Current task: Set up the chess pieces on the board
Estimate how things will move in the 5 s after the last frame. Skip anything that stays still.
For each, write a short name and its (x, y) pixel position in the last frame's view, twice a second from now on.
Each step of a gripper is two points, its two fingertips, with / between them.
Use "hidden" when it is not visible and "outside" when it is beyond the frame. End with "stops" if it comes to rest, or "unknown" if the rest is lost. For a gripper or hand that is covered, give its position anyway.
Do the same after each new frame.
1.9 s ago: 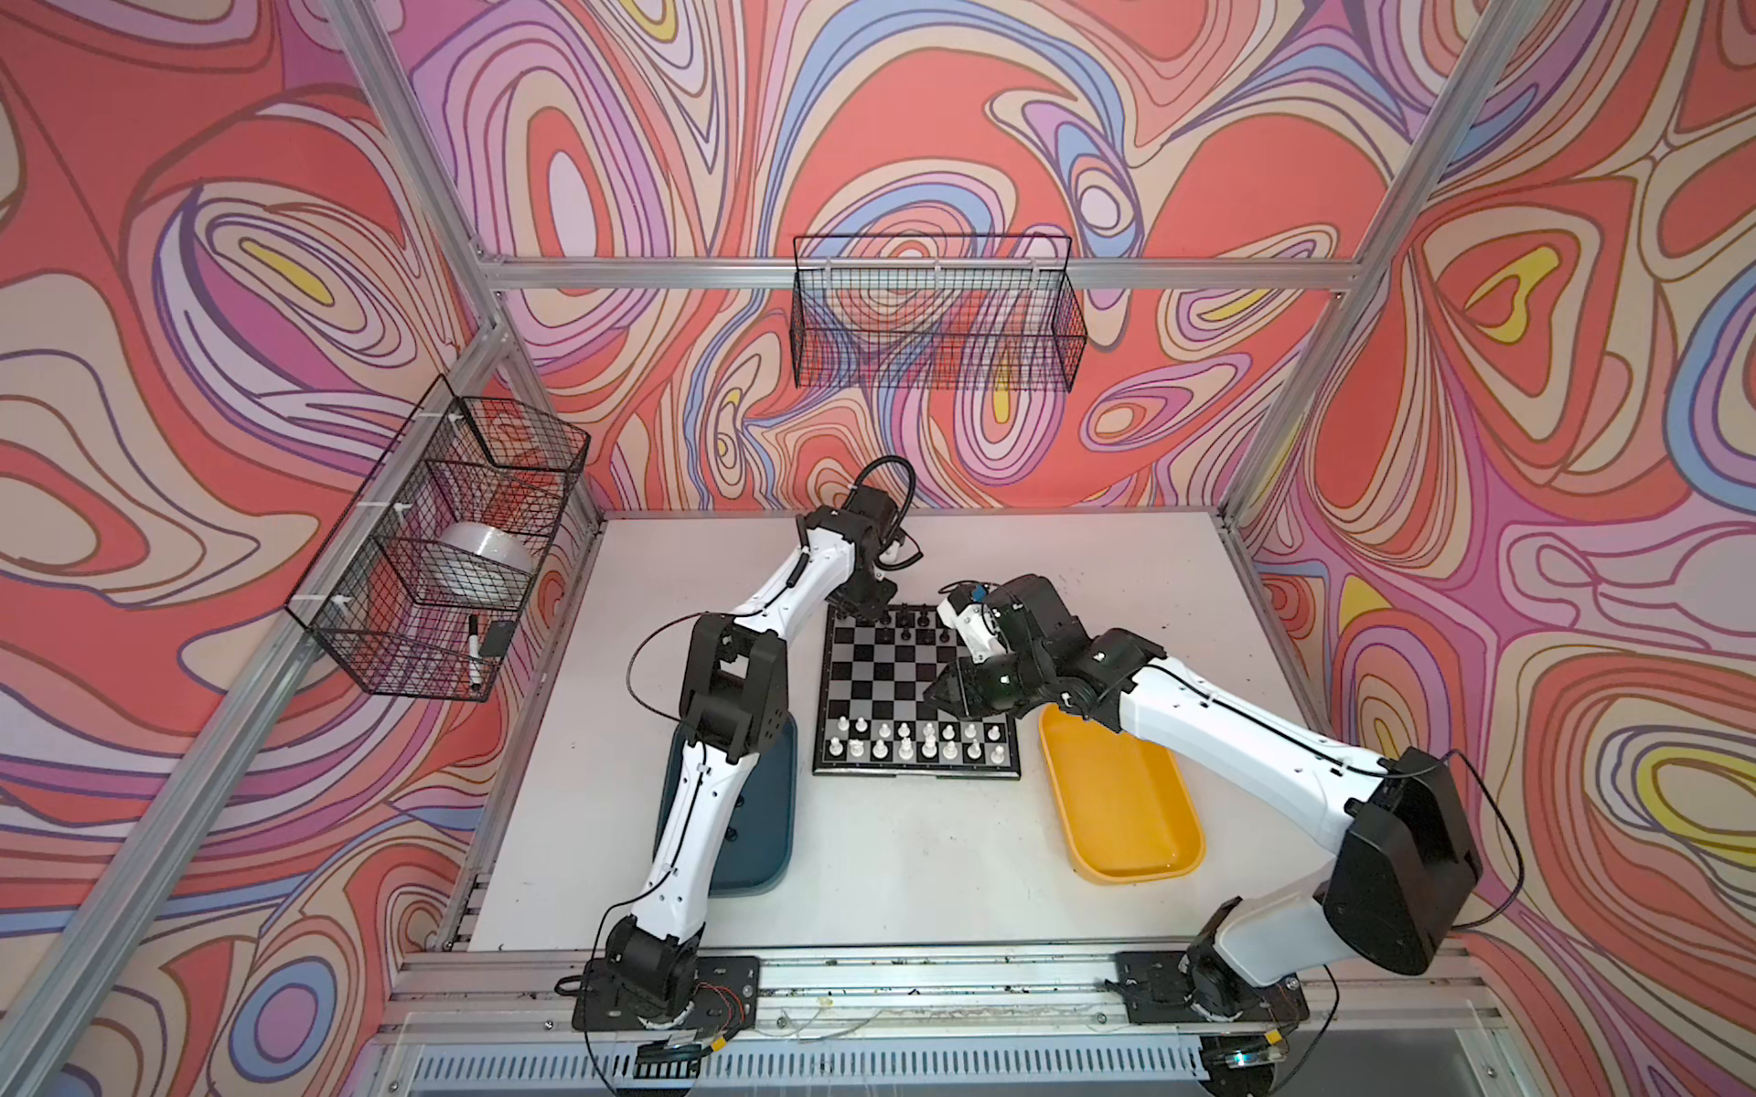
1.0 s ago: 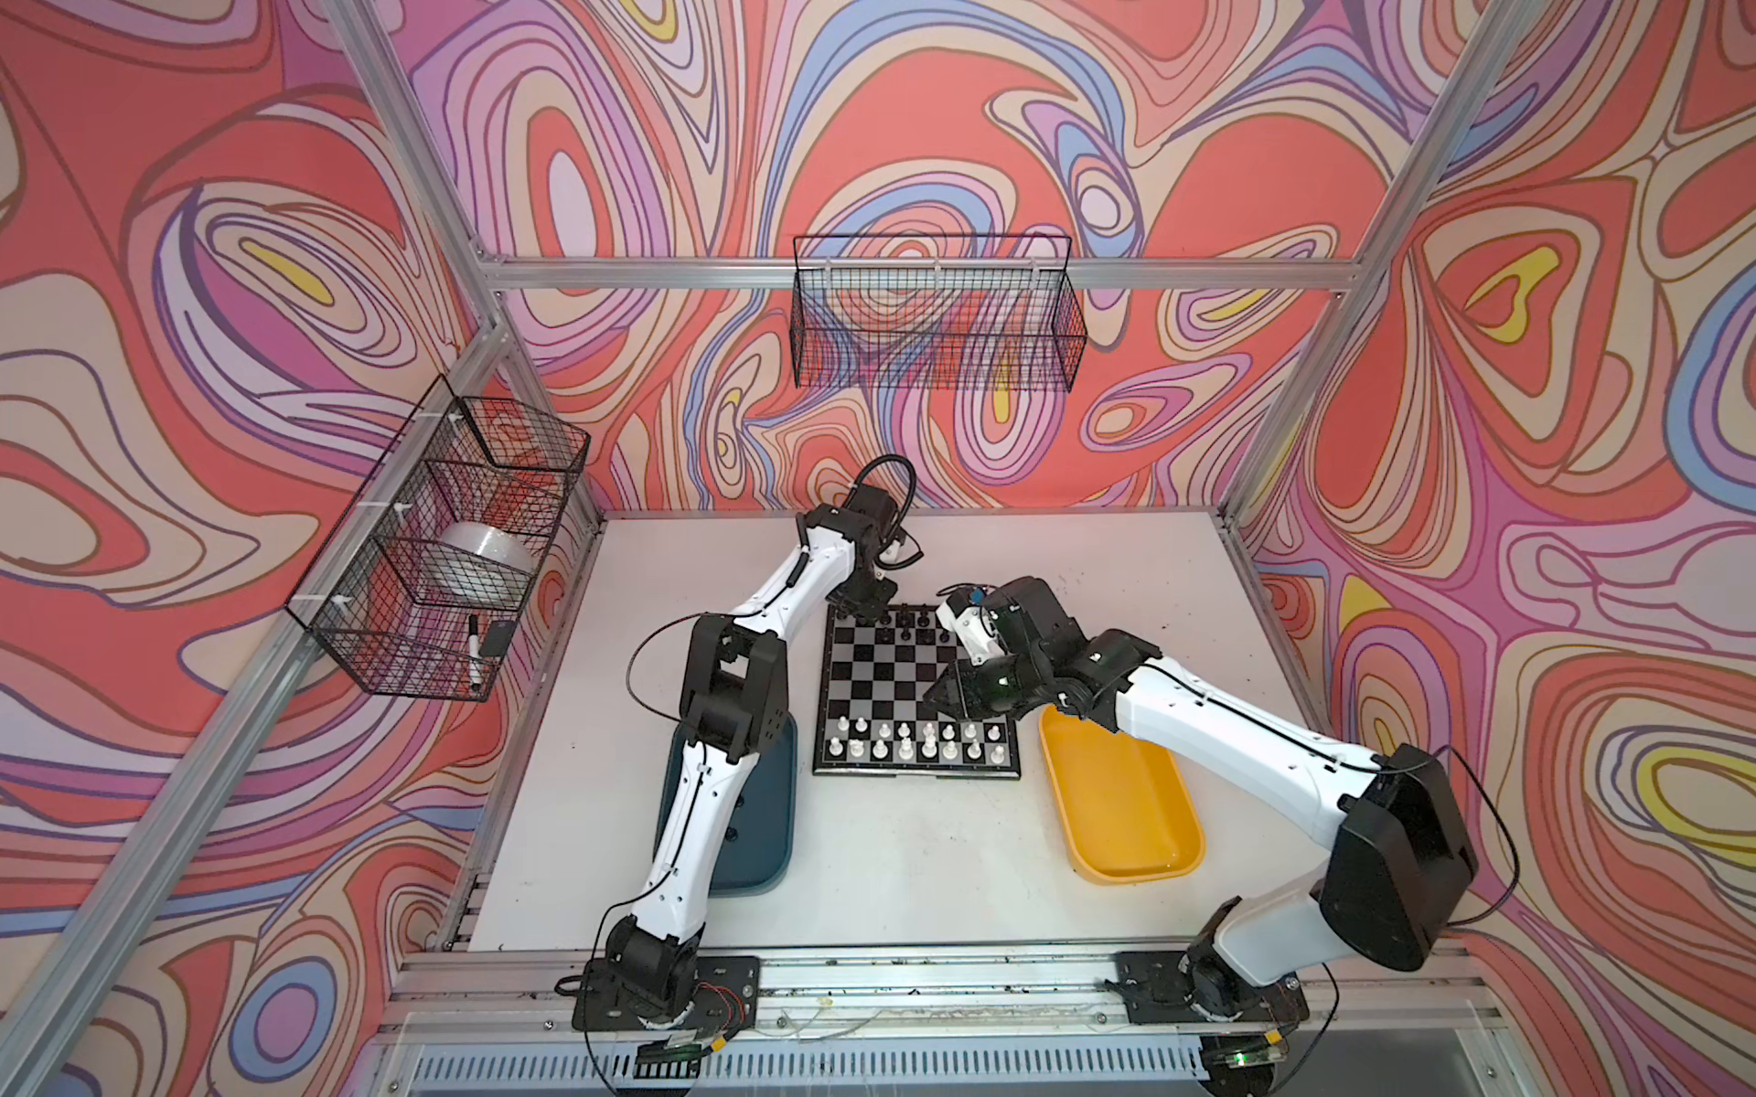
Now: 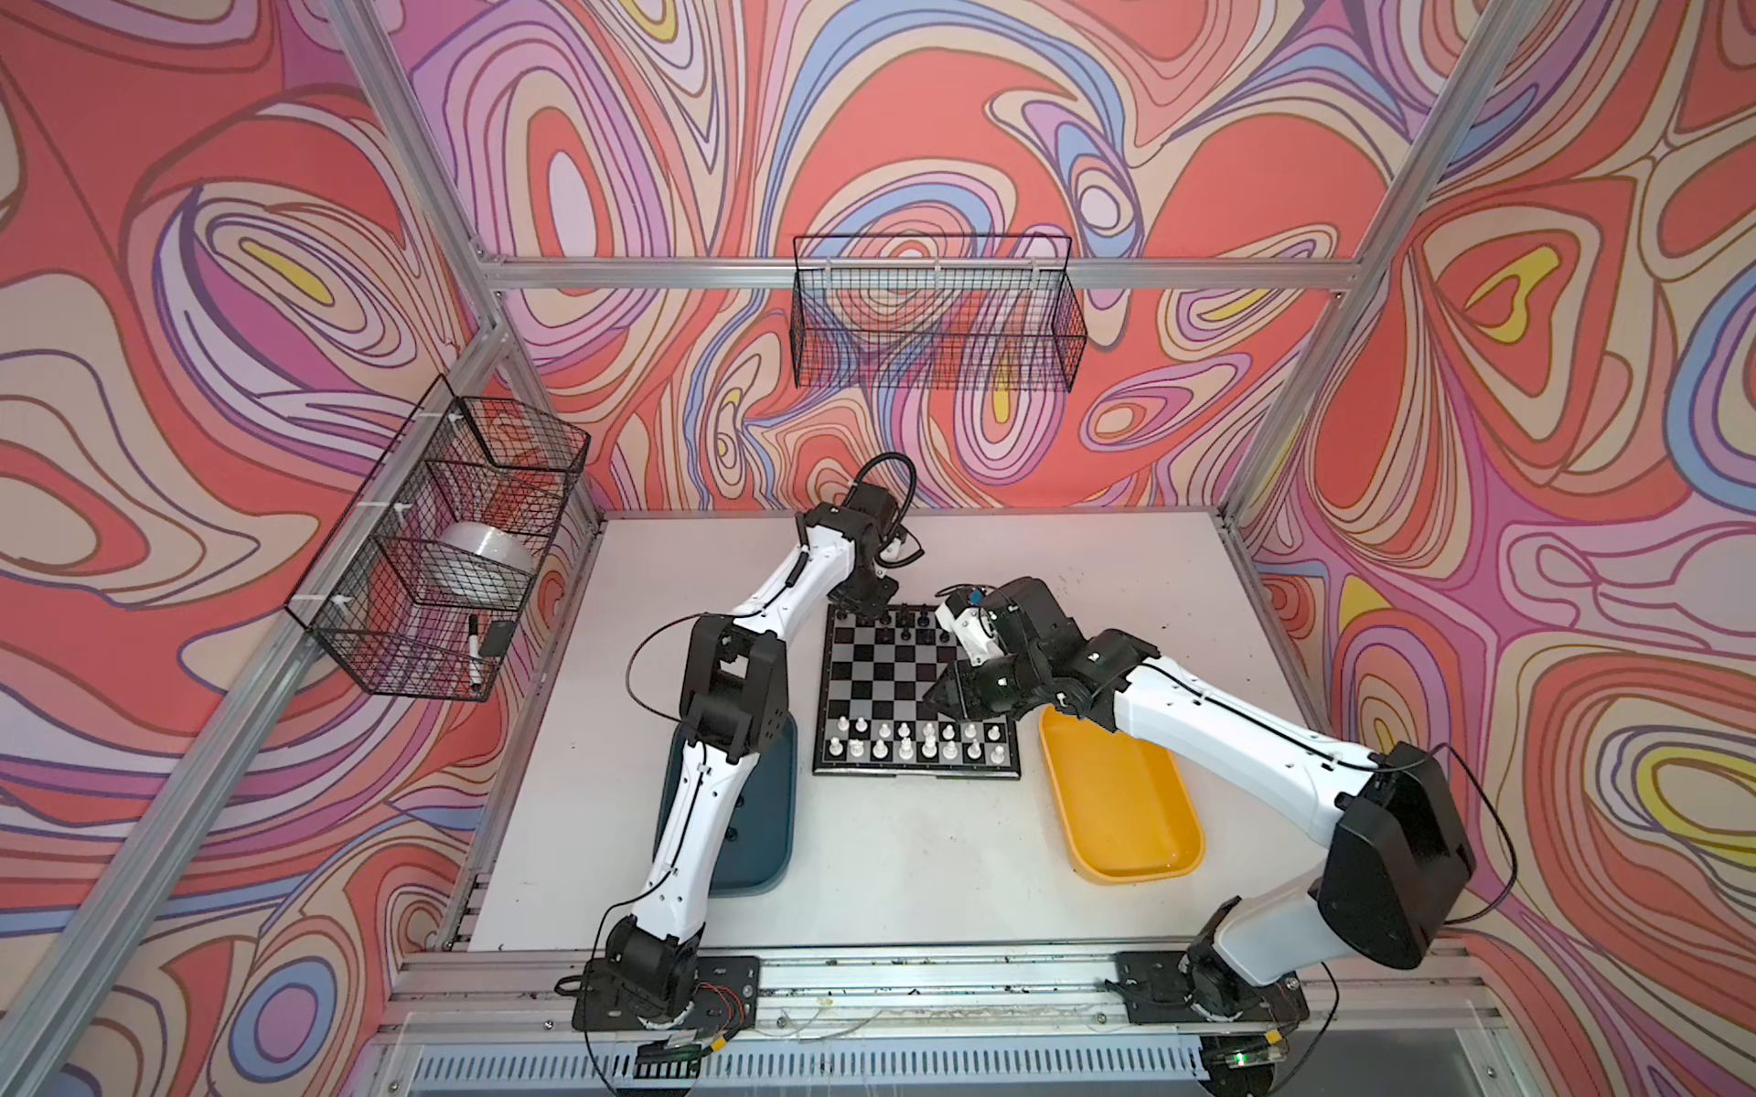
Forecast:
robot's left gripper: (861, 607)/(874, 614) (862, 597)/(876, 604) (855, 572)/(877, 584) (829, 607)/(854, 624) (796, 635)/(827, 661) (736, 690)/(775, 724) (715, 757)/(751, 793) (713, 787)/(745, 815) stops
robot's right gripper: (924, 701)/(932, 700) (924, 701)/(932, 700) (923, 692)/(932, 691) (928, 698)/(938, 697) (926, 700)/(935, 698) (913, 692)/(922, 691) (902, 692)/(910, 690) stops

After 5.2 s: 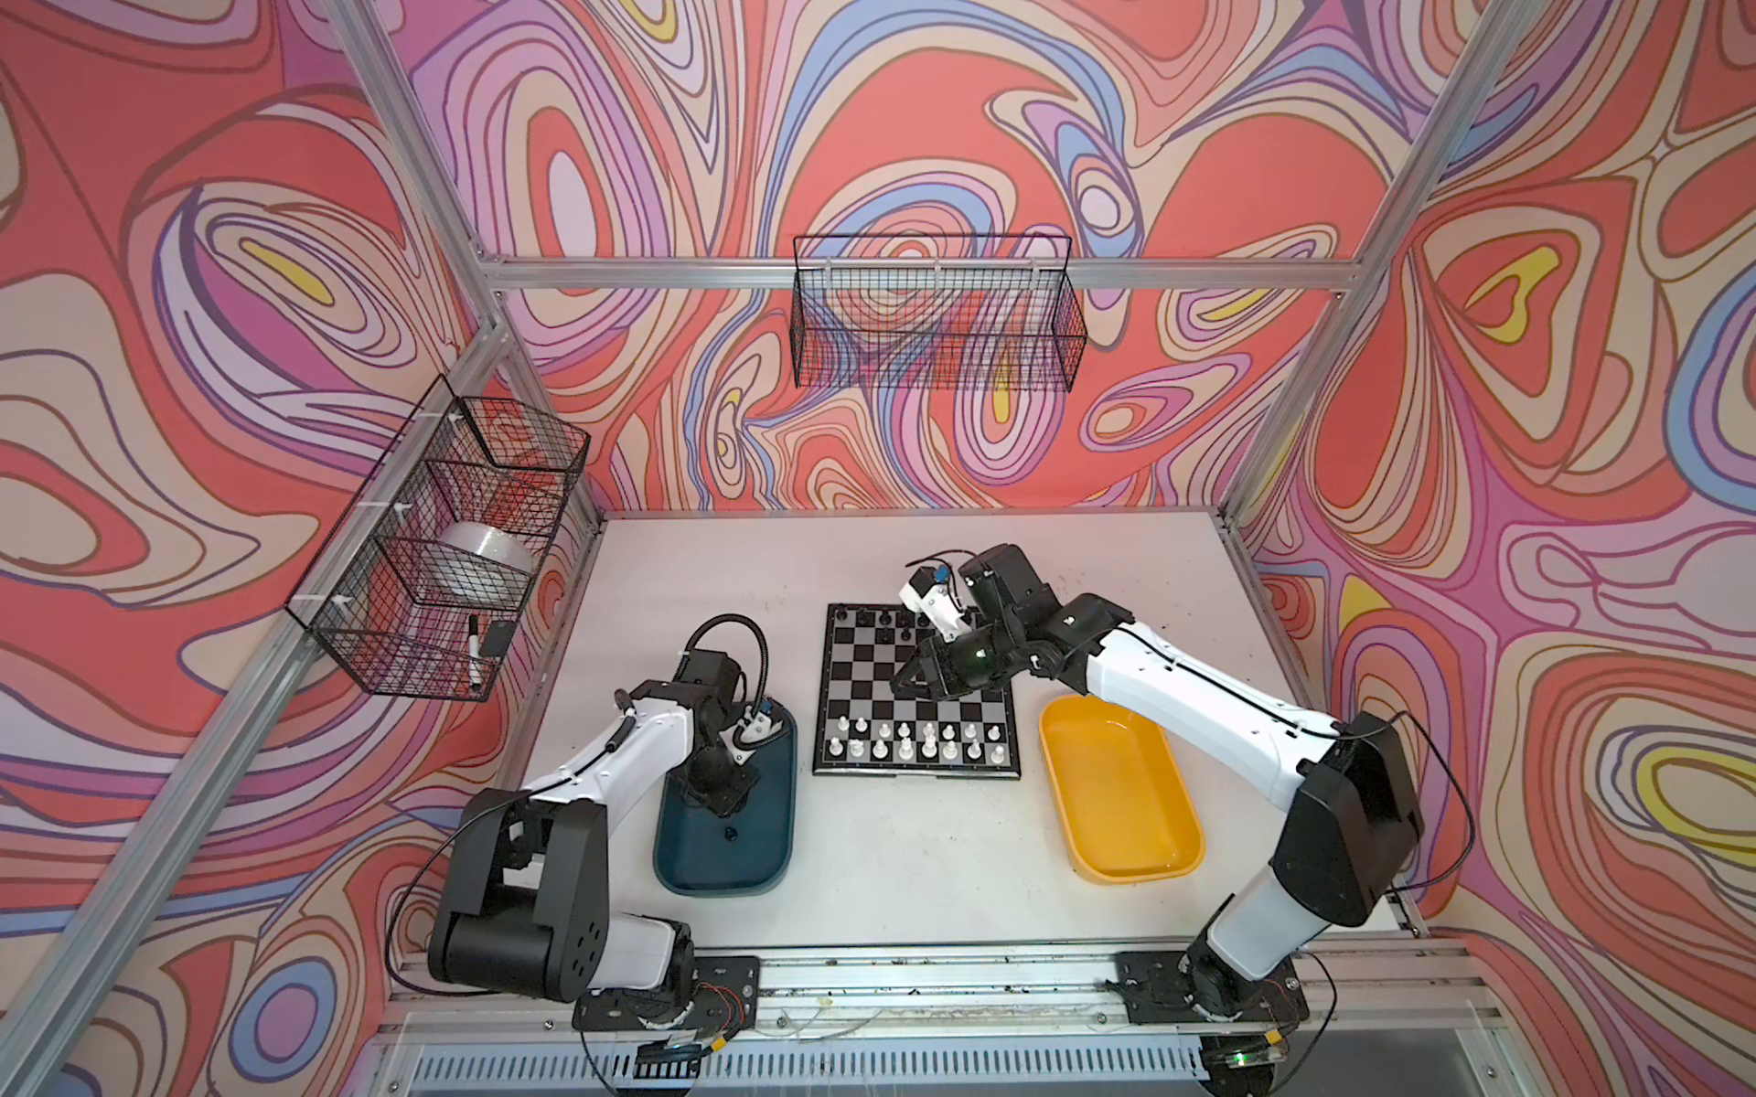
robot's left gripper: (724, 794)/(741, 807) (728, 797)/(741, 807) (729, 797)/(741, 805) (730, 796)/(740, 803) (733, 796)/(738, 799) (734, 788)/(738, 790) (734, 760)/(738, 762) (747, 717)/(751, 720) (799, 661)/(803, 664) (847, 631)/(850, 635) (858, 632)/(862, 635)
robot's right gripper: (892, 687)/(899, 685) (891, 686)/(898, 685) (891, 686)/(898, 685) (893, 690)/(900, 688) (893, 690)/(900, 689) (894, 692)/(901, 691) (893, 692)/(901, 691) (896, 695)/(903, 694) (905, 693)/(912, 692) (925, 702)/(933, 700) (931, 707)/(939, 706)

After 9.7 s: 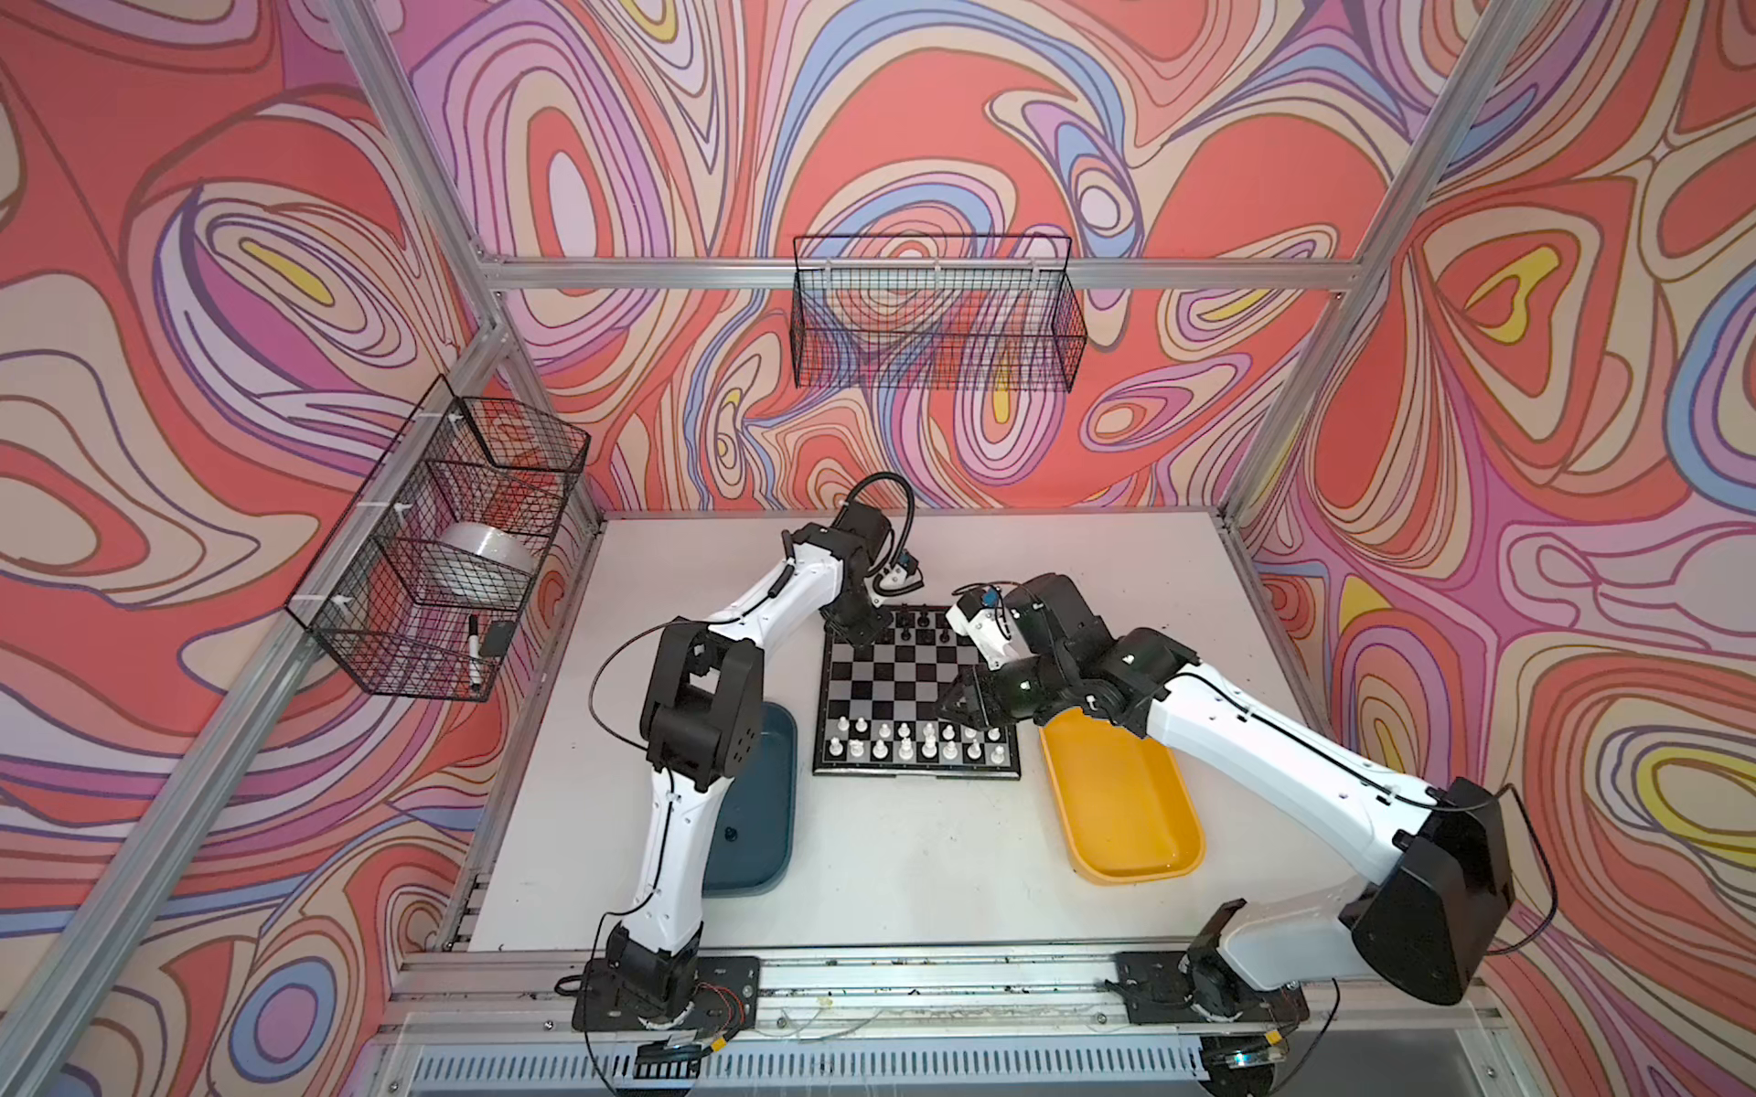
robot's left gripper: (860, 630)/(872, 641) (853, 629)/(867, 642) (815, 656)/(840, 681) (748, 716)/(773, 745) (722, 806)/(744, 835) (722, 815)/(742, 841) (720, 815)/(737, 835) (720, 822)/(735, 839) stops
robot's right gripper: (934, 710)/(945, 708) (937, 702)/(950, 699) (932, 691)/(946, 688) (918, 700)/(927, 698) (905, 687)/(915, 685) (918, 669)/(929, 667) (914, 669)/(926, 667) (887, 685)/(896, 683) stops

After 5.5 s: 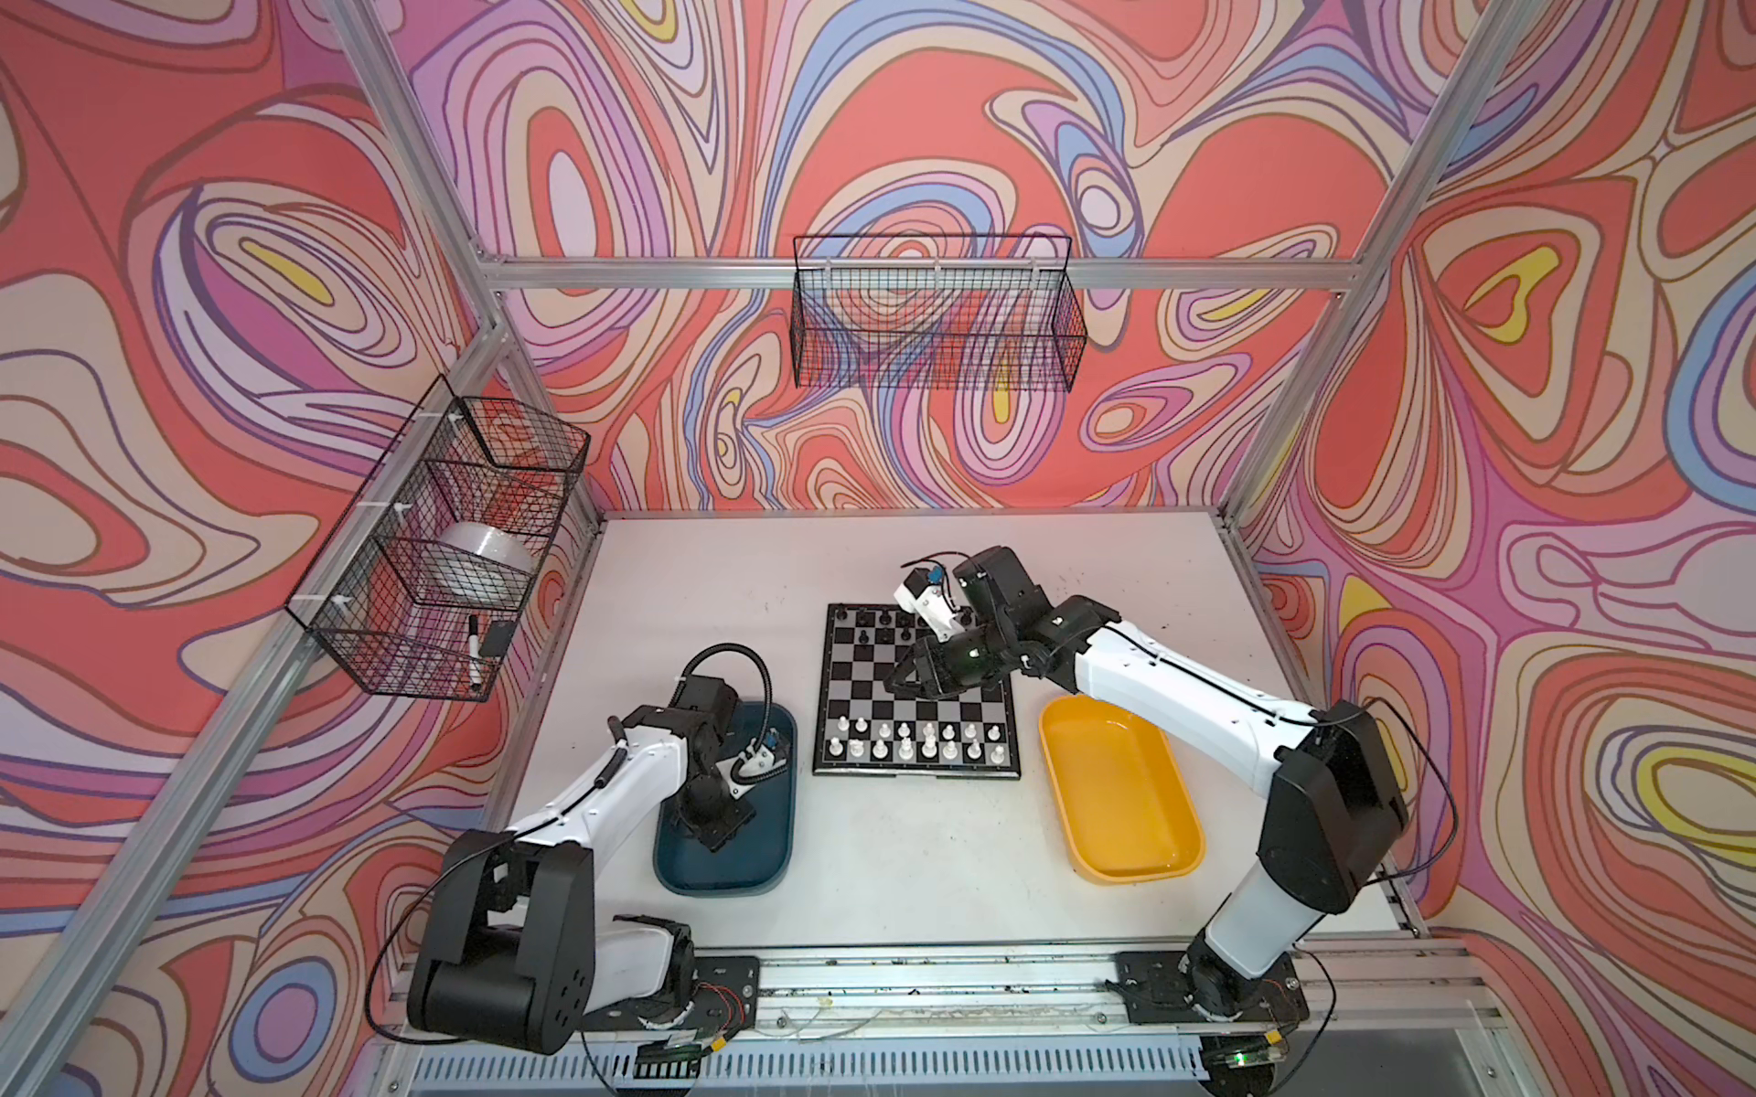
robot's left gripper: (726, 830)/(730, 835) (725, 822)/(729, 827) (724, 806)/(728, 811) (729, 764)/(733, 769) (743, 688)/(748, 693) (795, 661)/(799, 667) (825, 641)/(829, 646) (837, 634)/(840, 639) stops
robot's right gripper: (885, 686)/(894, 684) (885, 686)/(894, 684) (886, 688)/(895, 686) (889, 691)/(898, 689) (897, 697)/(906, 695) (906, 697)/(915, 695) (926, 705)/(936, 703) (938, 707)/(948, 706) stops

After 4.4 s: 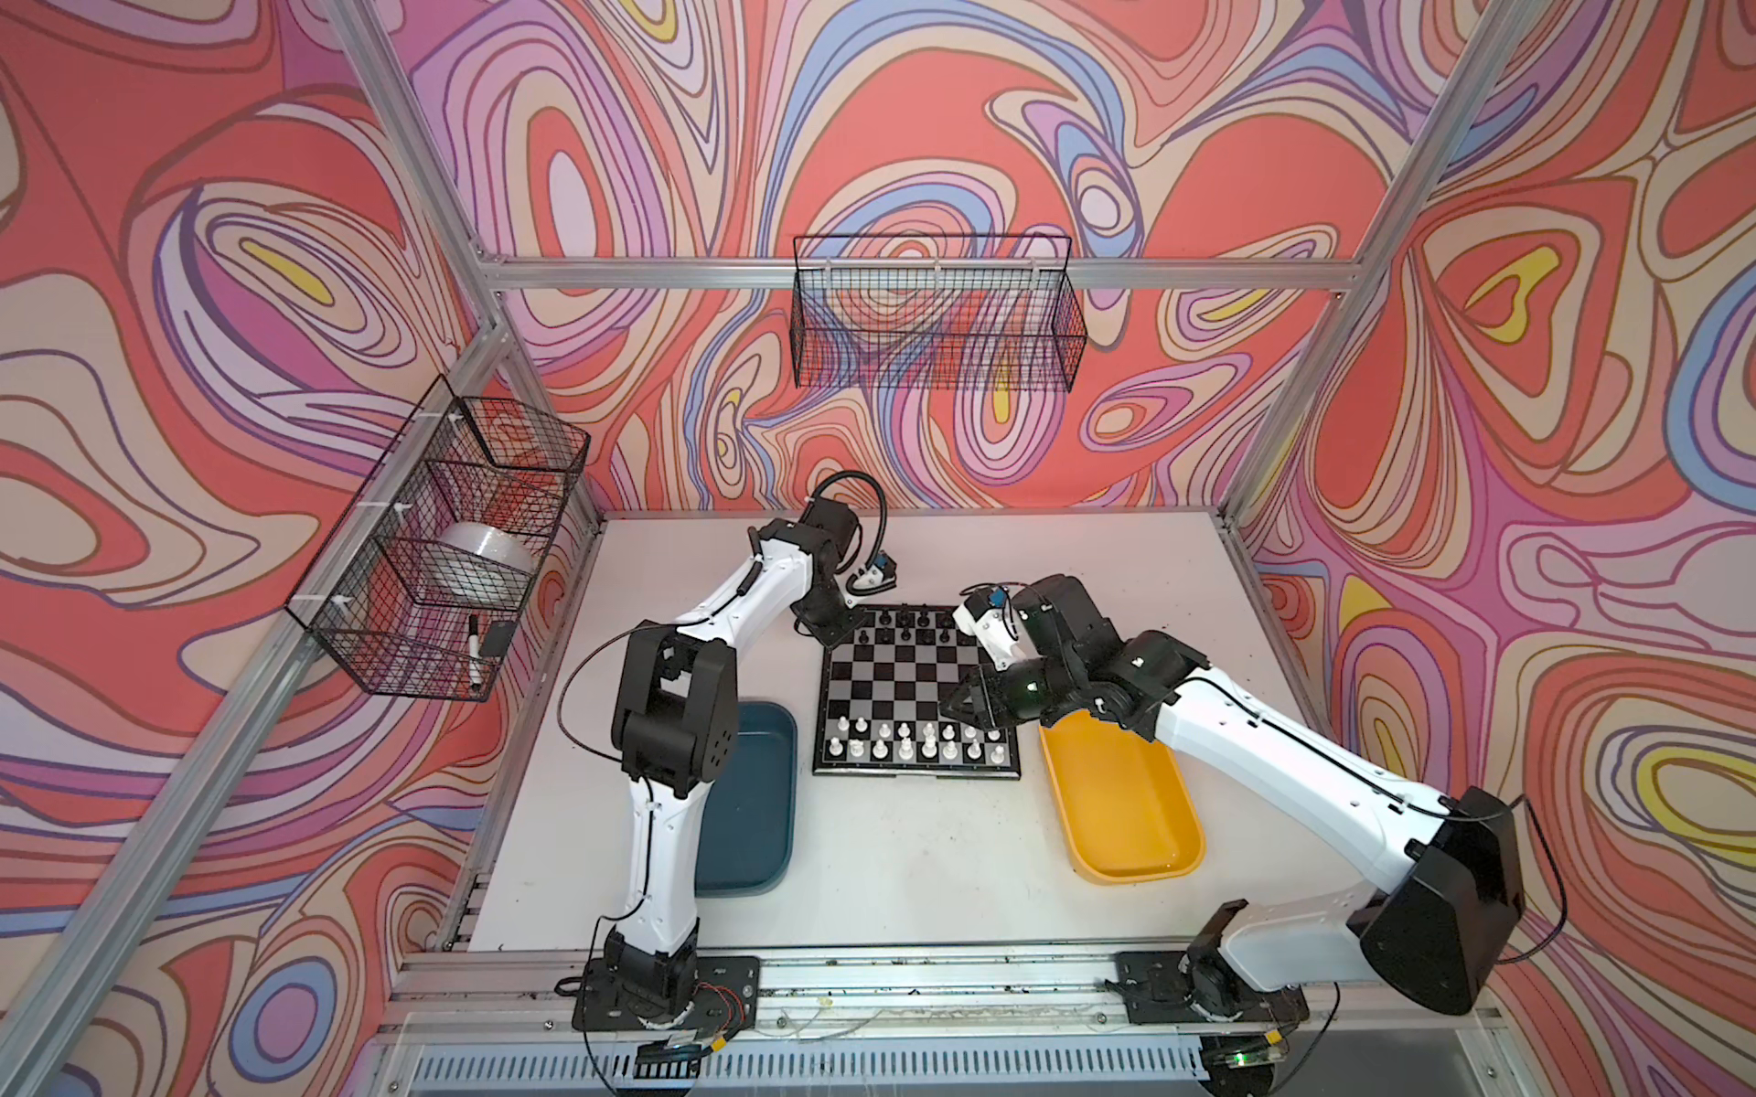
robot's left gripper: (841, 635)/(845, 640) (848, 634)/(852, 639) (846, 634)/(850, 638) (845, 630)/(849, 635) (845, 632)/(849, 637) (844, 631)/(850, 638) (843, 630)/(851, 640) (841, 631)/(851, 641) (835, 632)/(847, 644) (812, 614)/(833, 635) (741, 634)/(784, 665)
robot's right gripper: (940, 709)/(950, 708) (942, 710)/(952, 708) (942, 712)/(952, 710) (943, 712)/(952, 711) (942, 713)/(952, 711) (940, 715)/(950, 714) (939, 716)/(950, 714) (938, 713)/(948, 711) (935, 708)/(948, 706) (943, 673)/(969, 670) (999, 622)/(1038, 629)

